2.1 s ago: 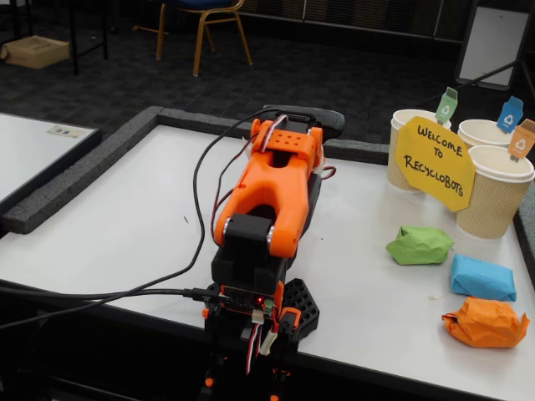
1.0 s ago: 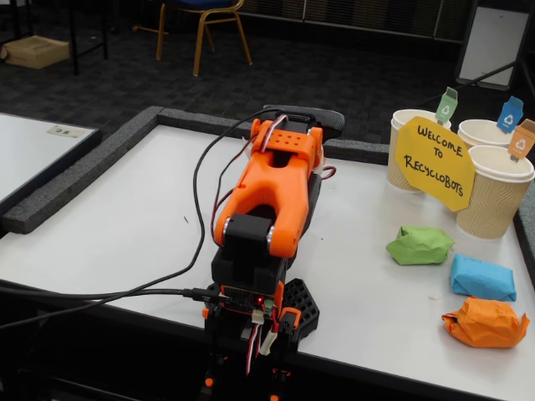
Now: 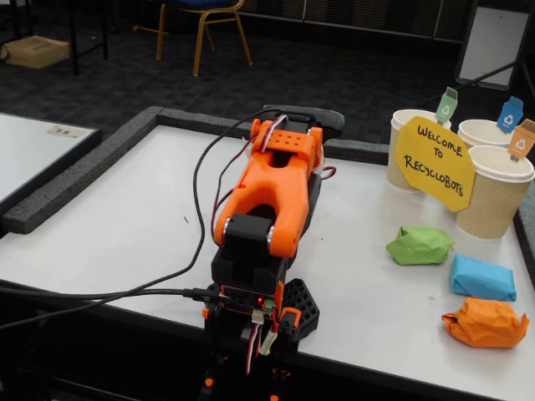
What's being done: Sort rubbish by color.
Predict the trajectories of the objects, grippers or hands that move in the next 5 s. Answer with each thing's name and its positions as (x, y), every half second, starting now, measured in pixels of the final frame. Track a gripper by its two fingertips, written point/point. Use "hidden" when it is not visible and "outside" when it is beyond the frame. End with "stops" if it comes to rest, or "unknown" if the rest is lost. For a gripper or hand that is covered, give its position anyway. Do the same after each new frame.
gripper: (298, 217)/(298, 217) (298, 217)/(298, 217) (298, 217)/(298, 217) (298, 217)/(298, 217) (298, 217)/(298, 217) (297, 217)/(297, 217) (306, 216)/(306, 216) (318, 183)/(323, 173) (344, 121)/(351, 108) (384, 124)/(395, 111) (399, 137)/(413, 126)

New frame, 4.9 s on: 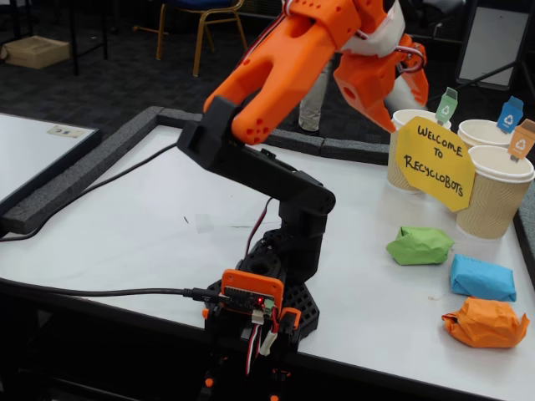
green crumpled paper: (420, 246) (420, 246) (420, 246) (420, 246) (420, 246) (420, 246) (420, 246) (420, 246) (425, 247) (424, 184) (417, 136)
gripper: (396, 133)/(410, 122) (415, 153)/(430, 145) (459, 178)/(479, 169) (447, 189)/(466, 182) (438, 200)/(455, 191) (416, 235)/(422, 225) (425, 253)/(427, 237) (427, 259)/(426, 245) (434, 256)/(433, 253) (434, 198)/(434, 195) (428, 147)/(427, 144)

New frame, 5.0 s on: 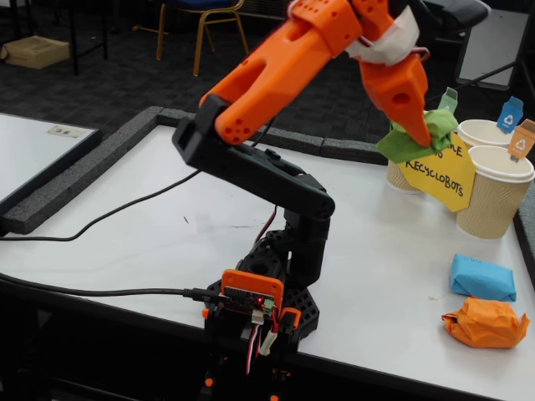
green crumpled paper: (417, 136) (423, 109) (428, 83) (431, 86) (434, 89) (438, 87) (445, 65) (438, 82) hidden hidden hidden
paper cup with orange tag: (494, 192) (494, 192) (494, 192) (491, 192) (489, 191) (486, 190) (482, 190) stops
gripper: (428, 147)/(427, 144) (450, 106)/(448, 103) (440, 91)/(438, 88) (444, 85)/(442, 83) (446, 94)/(443, 92) (452, 87)/(449, 85) (463, 54)/(460, 52) (455, 76)/(452, 74) (455, 77)/(443, 71) (455, 78)/(451, 76) (439, 59)/(439, 59)

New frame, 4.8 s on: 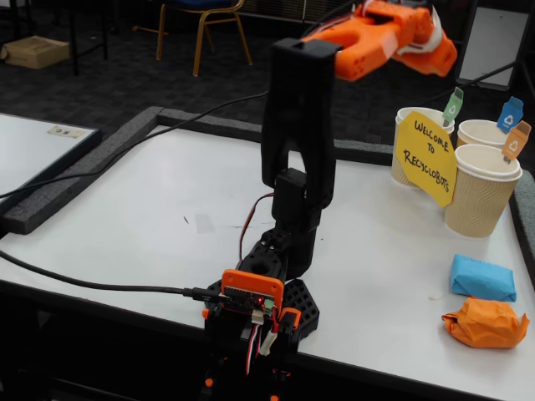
gripper: (449, 71)/(449, 71) (419, 49)/(418, 49) (376, 61)/(376, 61) (390, 74)/(390, 74) (422, 110)/(422, 110) (464, 155)/(464, 155) (480, 184)/(480, 184) (488, 246)/(488, 246) (501, 267)/(501, 267) (489, 268)/(487, 256) (483, 294)/(482, 272)

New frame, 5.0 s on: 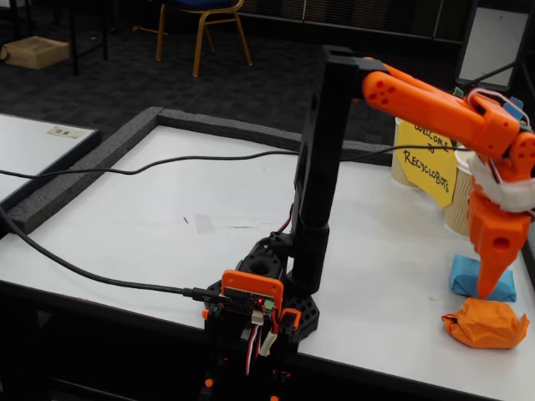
blue crumpled paper: (482, 278) (485, 234) (488, 190) (492, 145) (488, 94) (484, 42) (496, 37) (509, 51) (515, 73) hidden hidden
gripper: (483, 294)/(482, 272) (478, 303)/(478, 298) (467, 272)/(467, 267) (482, 169)/(480, 165) (468, 102)/(466, 98) (474, 53)/(470, 49) (506, 72)/(503, 68) (512, 65)/(508, 62) (516, 87)/(512, 84) (517, 92)/(503, 78) (508, 101)/(508, 101)

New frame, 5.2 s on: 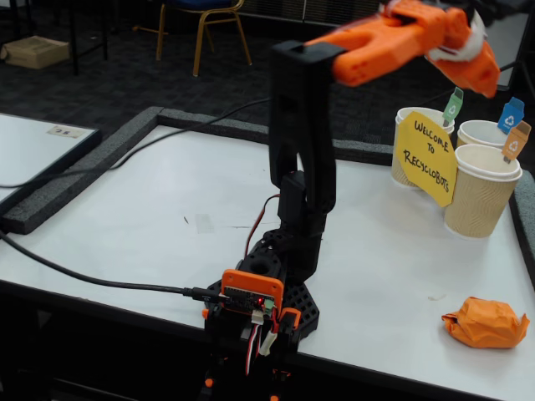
orange crumpled paper: (486, 323) (486, 323) (486, 323) (486, 323) (486, 323) (486, 323) (486, 323) (486, 324) (486, 327) (486, 298) (486, 221)
gripper: (496, 95)/(496, 95) (434, 44)/(434, 44) (388, 71)/(388, 71) (417, 83)/(417, 83) (479, 159)/(479, 159) (520, 239)/(520, 239) (481, 293)/(481, 293) (507, 321)/(507, 312) (494, 339)/(493, 308) (491, 339)/(490, 335) (498, 276)/(497, 273)

